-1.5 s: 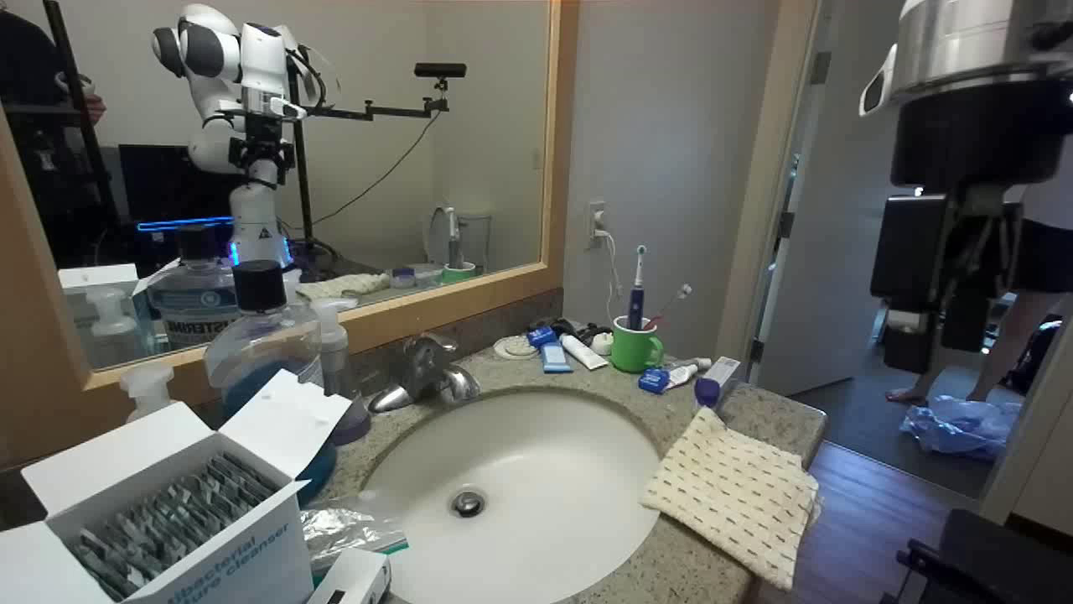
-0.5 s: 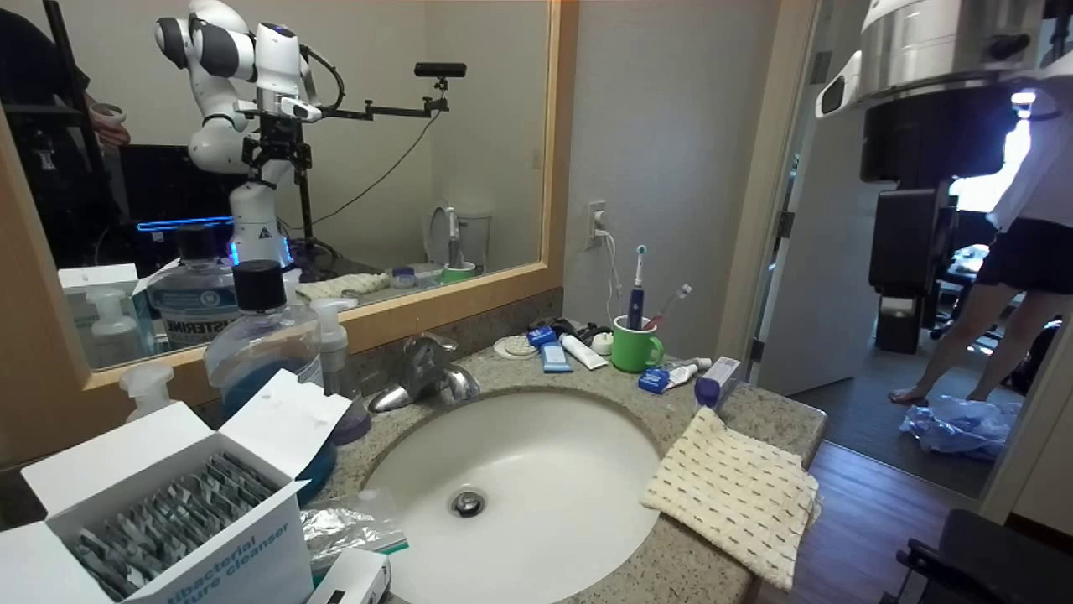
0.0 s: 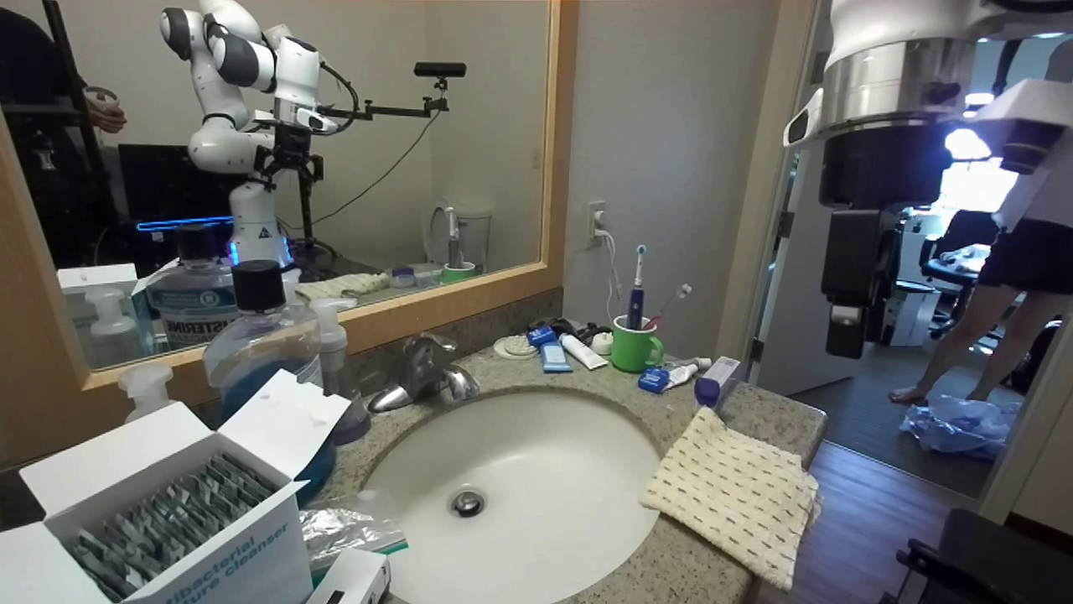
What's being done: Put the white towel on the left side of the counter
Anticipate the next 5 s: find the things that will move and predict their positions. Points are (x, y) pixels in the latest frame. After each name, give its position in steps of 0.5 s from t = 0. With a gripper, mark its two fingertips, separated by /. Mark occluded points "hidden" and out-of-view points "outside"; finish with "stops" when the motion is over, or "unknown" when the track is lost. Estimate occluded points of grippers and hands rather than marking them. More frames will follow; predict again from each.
gripper: (859, 340)/(842, 354) (859, 346)/(842, 359) (846, 365)/(839, 379) (805, 366)/(806, 381) (785, 364)/(791, 376) (800, 389)/(810, 397) (807, 400)/(821, 407) (808, 410)/(821, 417) (817, 448)/(829, 455) (802, 454)/(816, 465) (793, 468)/(810, 479)

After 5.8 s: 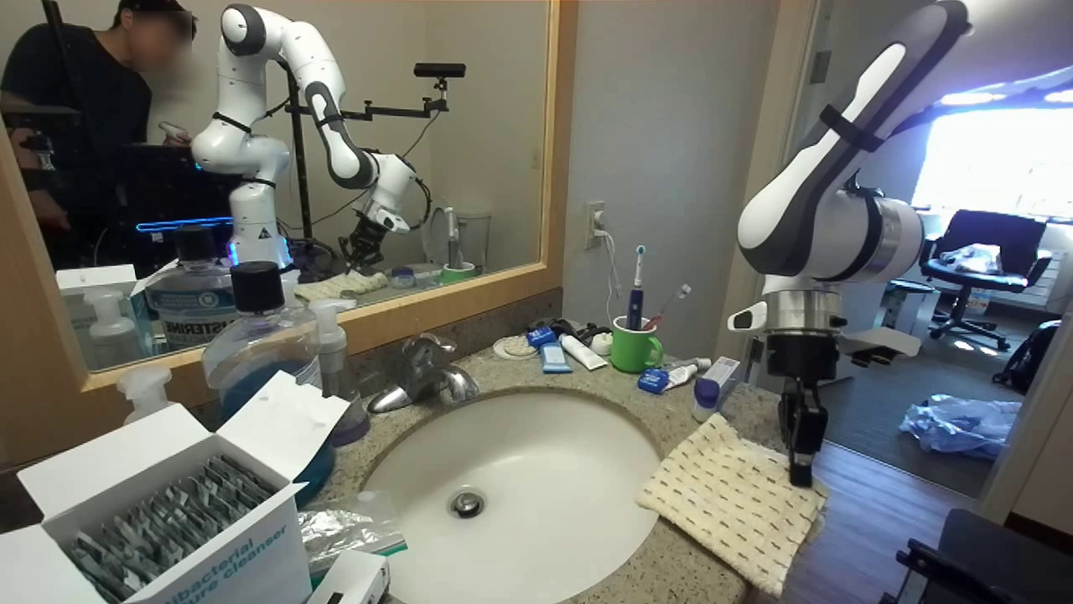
white towel with brown dashes: (734, 498) (741, 493) (747, 489) (770, 456) (804, 405) (843, 355) (899, 310) (873, 342) (936, 405) (961, 451) (934, 479)
gripper: (801, 484)/(802, 484) (817, 458)/(817, 459) (805, 430)/(806, 431) (795, 403)/(795, 405) (837, 324)/(837, 325) (919, 200)/(919, 201) (961, 143)/(961, 143) (946, 175)/(944, 177) (1045, 218)/(1045, 221) outside (1035, 339)/(1036, 341)

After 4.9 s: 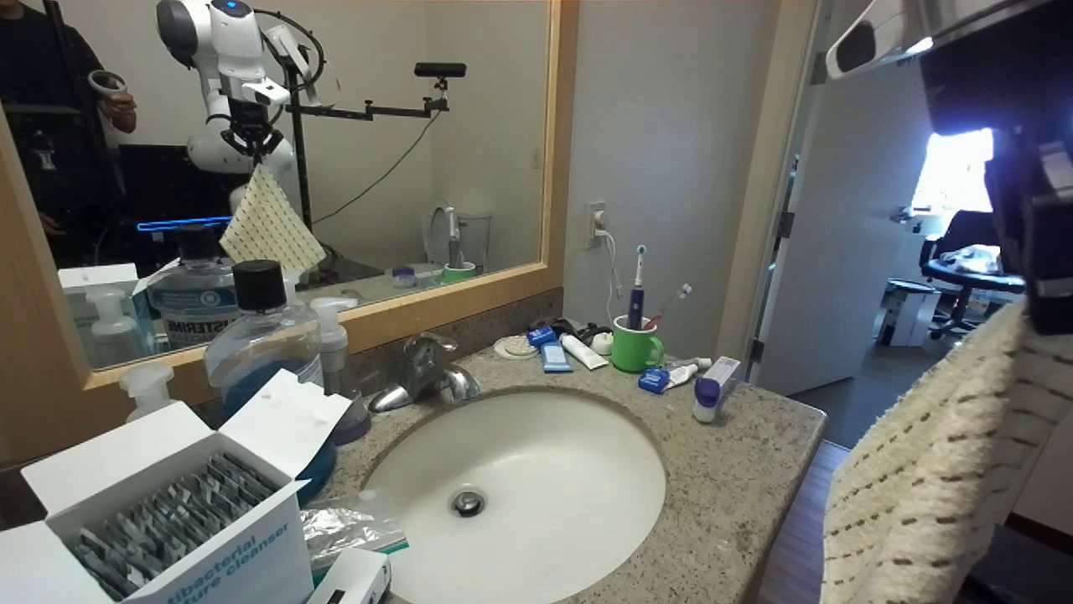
white towel with brown dashes: (939, 478) (907, 483) (855, 481) (837, 474) (804, 476) (777, 492) (753, 514) (734, 506) (718, 488) (702, 471) (741, 457)
gripper: (1050, 328)/(1052, 330) (962, 345)/(963, 346) (927, 348)/(928, 349) (913, 337)/(914, 339) (869, 324)/(869, 325) (806, 341)/(806, 343) (762, 402)/(762, 403) (739, 400)/(738, 402) (727, 351)/(725, 353) (734, 318)/(733, 319) (818, 295)/(818, 297)

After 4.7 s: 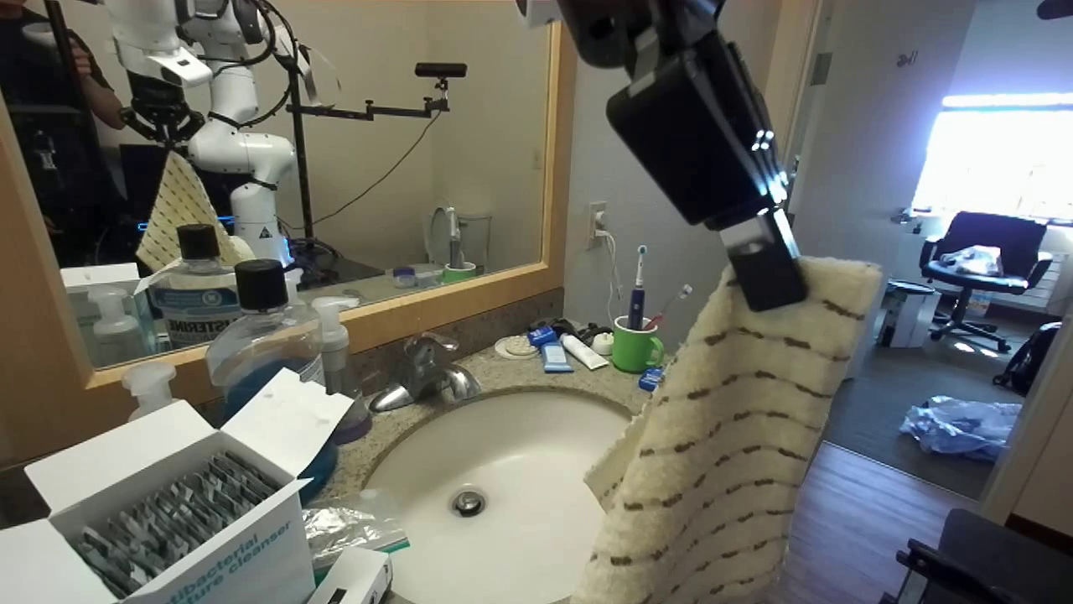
white towel with brown dashes: (718, 461) (753, 452) (664, 444) (645, 429) (646, 372) (666, 333) (679, 313) (663, 319) (647, 315) (599, 305) (589, 331)
gripper: (771, 302)/(771, 304) (812, 290)/(812, 293) (702, 297)/(701, 299) (683, 292)/(683, 293) (702, 198)/(703, 199) (741, 115)/(742, 116) (765, 37)/(767, 38) (741, 49)/(743, 50) (728, 52)/(730, 52) (676, 23)/(676, 23) (674, 13)/(675, 11)

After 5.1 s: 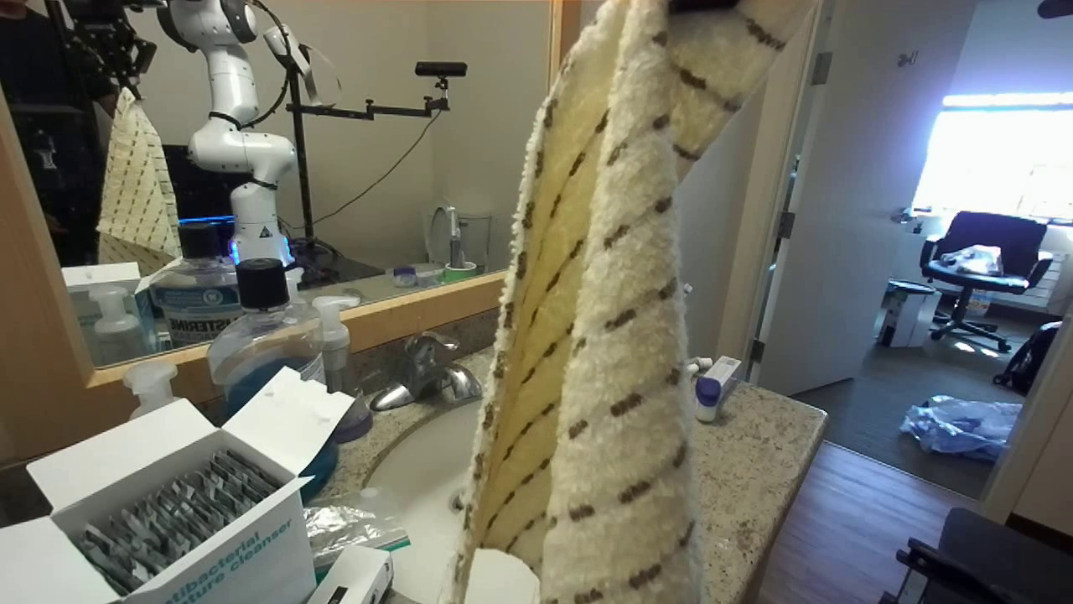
white towel with brown dashes: (590, 336) (672, 343) (705, 405) (700, 413) (626, 365) (604, 338) (617, 420) (647, 511) (650, 581) (595, 597) (587, 599)
gripper: (685, 11)/(686, 9) (755, 110)/(754, 109) (780, 219)/(779, 218) (758, 219)/(756, 217) (667, 96)/(665, 92) (657, 100)/(655, 96) (675, 179)/(672, 175) (689, 379)/(687, 377) (736, 567)/(734, 567) outside (763, 560)/(704, 590)

